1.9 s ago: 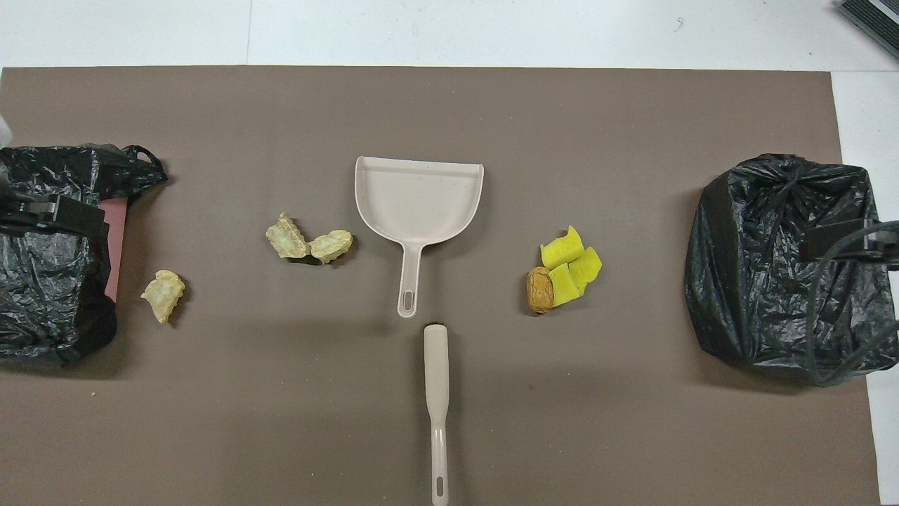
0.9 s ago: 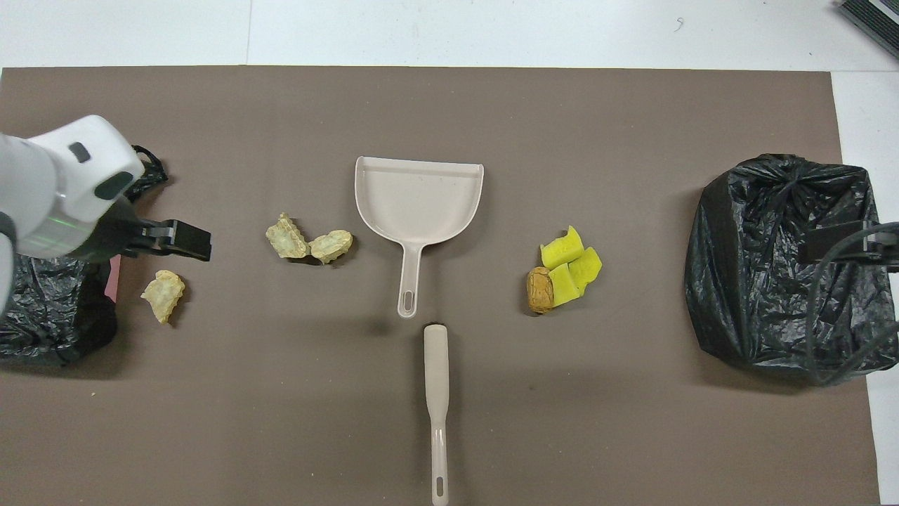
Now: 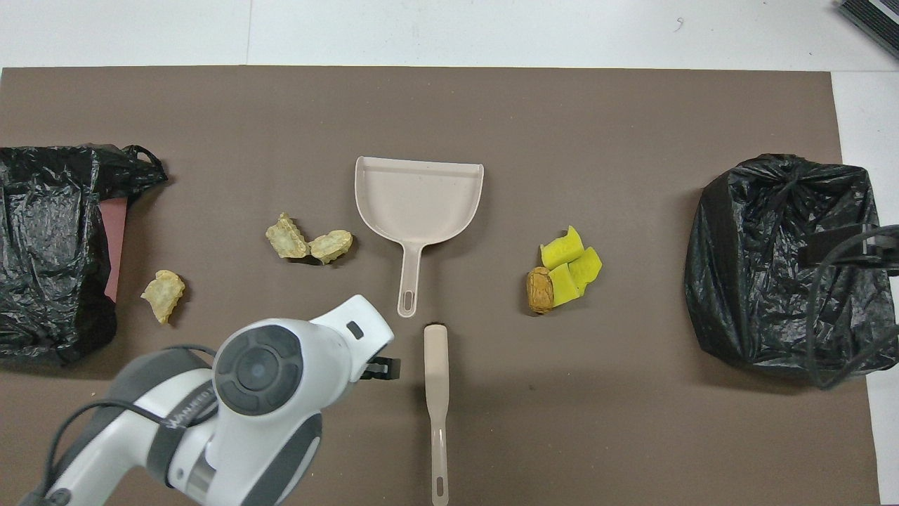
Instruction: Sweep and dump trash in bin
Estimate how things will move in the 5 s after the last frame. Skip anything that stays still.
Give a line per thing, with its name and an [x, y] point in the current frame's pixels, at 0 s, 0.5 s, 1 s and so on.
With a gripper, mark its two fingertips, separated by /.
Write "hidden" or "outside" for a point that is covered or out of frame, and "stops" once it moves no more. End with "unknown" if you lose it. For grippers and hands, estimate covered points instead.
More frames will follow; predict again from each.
beige hand brush: [437, 408] [437, 408] [437, 408] [416, 402] [346, 369] [251, 312] [187, 302] [132, 313] [145, 324] [203, 307] [207, 278]
pale bread chunk: [163, 294] [163, 294] [163, 294] [163, 294] [163, 294] [163, 294] hidden [163, 294] [174, 290] [238, 281] [263, 278]
robot's left gripper: [379, 360]/[322, 355] [455, 422]/[401, 420] [463, 435]/[418, 434] [429, 427]/[414, 428] [363, 392]/[348, 395] [268, 328]/[252, 334] [206, 317]/[190, 323] [153, 331]/[137, 337] [155, 347]/[140, 352] [241, 333]/[226, 336] [217, 297]/[202, 301]
robot's right gripper: [890, 265]/[806, 257] [891, 265]/[807, 258] [891, 267]/[807, 260] [891, 267]/[806, 260] [846, 266]/[762, 266] [667, 259]/[596, 254] [489, 279]/[433, 267] [432, 303]/[380, 293] [430, 293]/[398, 289] [434, 276]/[415, 277] [497, 258]/[483, 270]

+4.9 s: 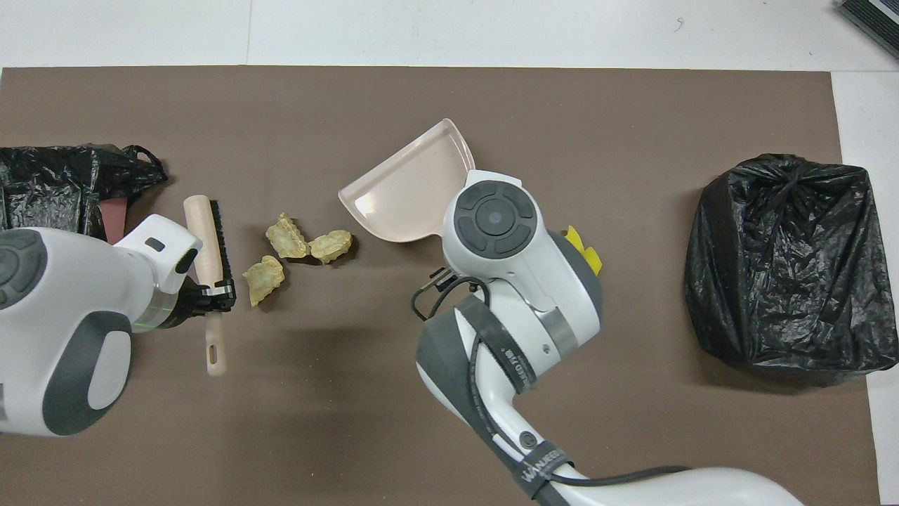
beige dustpan: [420, 197] [430, 208] [424, 259] [418, 282] [414, 282] [423, 269] [503, 239] [627, 226] [792, 244] [869, 264] [888, 277]
beige hand brush: [209, 280] [195, 273] [233, 277] [320, 300] [355, 298] [299, 284] [302, 312] [330, 341] [358, 362] [375, 380] [392, 399]
pale bread chunk: [263, 278] [263, 278] [276, 279] [350, 302] [410, 317] [425, 302] [497, 279] [617, 270] [785, 289] [835, 308] [808, 321]
pale oblong bread piece: [287, 238] [287, 238] [287, 238] [355, 260] [411, 278] [424, 262] [500, 233] [620, 223] [785, 240] [819, 247] [768, 242]
bread piece with striped crust: [330, 246] [330, 246] [330, 246] [383, 253] [429, 258] [446, 243] [528, 216] [651, 206] [816, 219] [843, 253] [779, 292]
robot's left gripper: [226, 302]/[211, 306] [217, 300]/[202, 303] [261, 298]/[247, 300] [345, 322]/[332, 321] [387, 326]/[373, 325] [311, 305]/[296, 308] [314, 338]/[299, 341] [365, 373]/[350, 376] [378, 384]/[364, 387] [395, 406]/[381, 409] [411, 408]/[380, 414]
robot's right gripper: [481, 258]/[465, 268] [527, 271]/[521, 289] [508, 287]/[504, 305] [496, 295]/[491, 312] [496, 296]/[491, 313] [507, 284]/[502, 301] [617, 267]/[607, 287] [844, 271]/[835, 292] outside outside outside

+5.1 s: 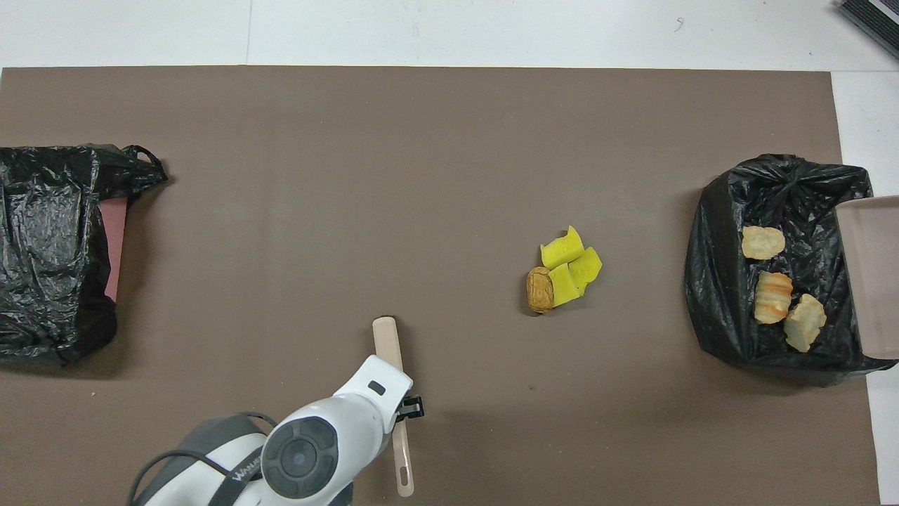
beige dustpan: [891, 278] [793, 235] [631, 209] [473, 199] [403, 195] stops
robot's left gripper: [410, 402]/[375, 409] [354, 316]/[300, 329] [284, 262]/[224, 268] [203, 239]/[137, 241] [162, 241]/[88, 238] [166, 240]/[92, 237] [177, 233]/[105, 229] [253, 210]/[189, 207] [368, 226]/[311, 226] [422, 253]/[370, 254] [412, 257]/[393, 257]
robot's right gripper: outside outside [710, 284]/[689, 299] [492, 282]/[471, 283] [412, 263]/[393, 262] [410, 261]/[391, 260] [421, 267]/[384, 267] [437, 359]/[378, 366] [435, 431]/[381, 444] [431, 441]/[384, 454] [415, 445]/[400, 449]

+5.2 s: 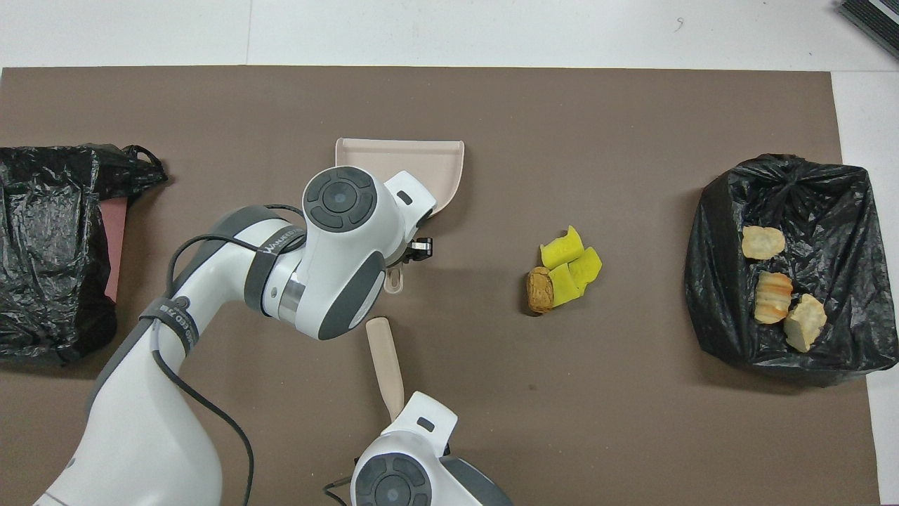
beige dustpan: [399, 194] [361, 173] [353, 184] [365, 233] [387, 276] [426, 312] [428, 313] [428, 301] [424, 286] [394, 271] [342, 255]
beige hand brush: [393, 401] [444, 374] [533, 321] [614, 277] [621, 277] [569, 301] [492, 321] [508, 311] [535, 293] [529, 285] [505, 281]
brown nugget: [539, 290] [539, 290] [539, 290] [539, 290] [530, 289] [506, 287] [440, 284] [433, 273] [426, 259] [398, 242] [345, 227]
yellow sponge piece: [562, 249] [562, 249] [562, 249] [562, 249] [550, 248] [520, 247] [443, 241] [432, 229] [424, 216] [423, 214] [432, 220]
yellow sponge piece: [584, 267] [584, 267] [584, 267] [584, 267] [572, 274] [540, 290] [458, 316] [448, 307] [439, 295] [410, 280] [359, 265]
yellow sponge piece: [565, 285] [565, 285] [565, 285] [565, 285] [553, 296] [524, 322] [463, 355] [461, 344] [459, 329] [431, 315] [382, 300]
robot's left gripper: [406, 255]/[388, 255] [340, 229]/[322, 228] [315, 240]/[300, 231] [294, 294]/[285, 280] [322, 321]/[317, 305] [351, 339]/[348, 321] [350, 339]/[347, 321] [360, 324]/[357, 307] [338, 307]/[335, 290] [276, 279]/[273, 261] [232, 275]/[228, 256]
robot's right gripper: [415, 444]/[400, 448] [458, 432]/[442, 436] [553, 364]/[537, 366] [660, 317]/[644, 320] [638, 337]/[623, 340] [582, 349]/[568, 352] [513, 370]/[499, 374] [538, 365]/[523, 369] [568, 327]/[554, 332] [547, 331]/[533, 338] [523, 313]/[510, 321]

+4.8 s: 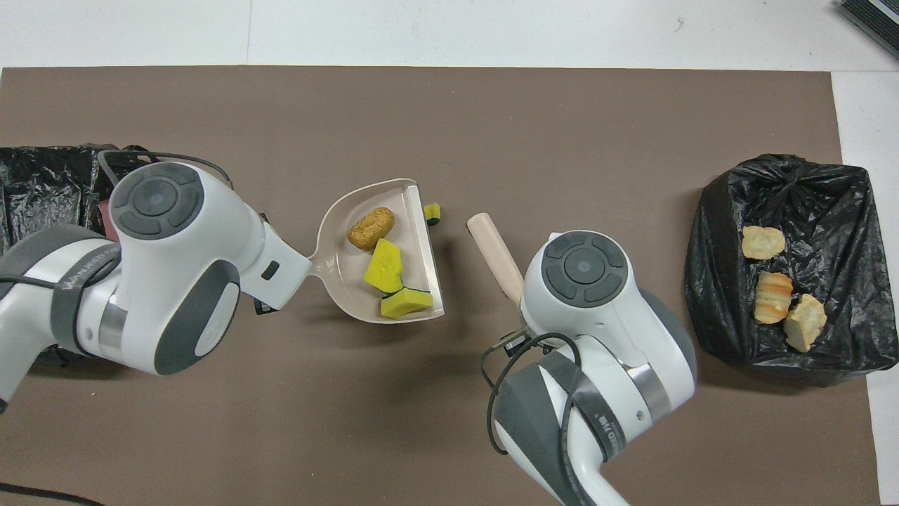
beige dustpan: [367, 256] [314, 254] [342, 259] [370, 272] [363, 256] [310, 224] [211, 196] [81, 215] [16, 219] [1, 218] hidden
beige hand brush: [515, 284] [493, 277] [453, 298] [438, 308] [470, 346] [462, 380] [450, 397] [444, 405] stops
brown nugget: [371, 226] [315, 228] [344, 233] [371, 245] [363, 228] [306, 194] [212, 163] [88, 180] hidden hidden [22, 193]
yellow sponge piece: [426, 215] [440, 226] [405, 241] [390, 262] [388, 246] [332, 212] [236, 182] [108, 205] [19, 209] hidden [24, 226]
yellow sponge piece: [384, 266] [331, 264] [353, 271] [378, 287] [369, 269] [310, 240] [214, 217] [82, 238] hidden hidden hidden
yellow sponge piece: [406, 302] [354, 297] [376, 300] [402, 313] [393, 298] [337, 271] [241, 249] [107, 269] [17, 265] hidden [6, 277]
robot's left gripper: [254, 274]/[250, 255] [234, 285]/[229, 267] [277, 295]/[271, 279] [302, 302]/[298, 285] [296, 289]/[293, 273] [235, 248]/[232, 230] [111, 221]/[109, 200] outside outside outside outside
robot's right gripper: [528, 317]/[515, 325] [523, 318]/[510, 325] [471, 351]/[457, 356] [467, 358]/[452, 363] [493, 400]/[476, 401] [473, 442]/[457, 443] [459, 448]/[444, 448] [462, 448]/[435, 450] [490, 383]/[433, 382] [565, 290]/[506, 283] [724, 219]/[655, 215]

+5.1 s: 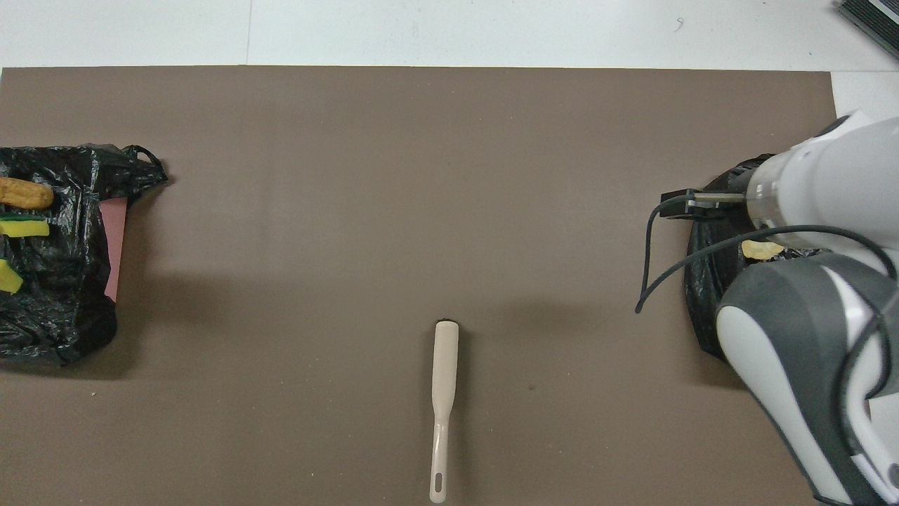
beige dustpan: hidden hidden hidden [31, 205] [90, 202] [184, 199] [279, 197] [351, 194] [392, 194] [413, 194] [413, 194]
yellow sponge piece: [6, 277] [17, 257] [17, 257] hidden hidden hidden hidden [17, 257] stops
robot's left gripper: outside outside outside outside outside [122, 277]/[105, 267] [244, 280]/[224, 274] [360, 271]/[341, 270] [403, 262]/[386, 263] [430, 244]/[388, 249] [351, 207]/[295, 216]
robot's right gripper: [757, 214]/[686, 208] [883, 237]/[796, 233] outside/[822, 252] [898, 258]/[816, 253] [891, 269]/[809, 263] [889, 261]/[808, 257] stops

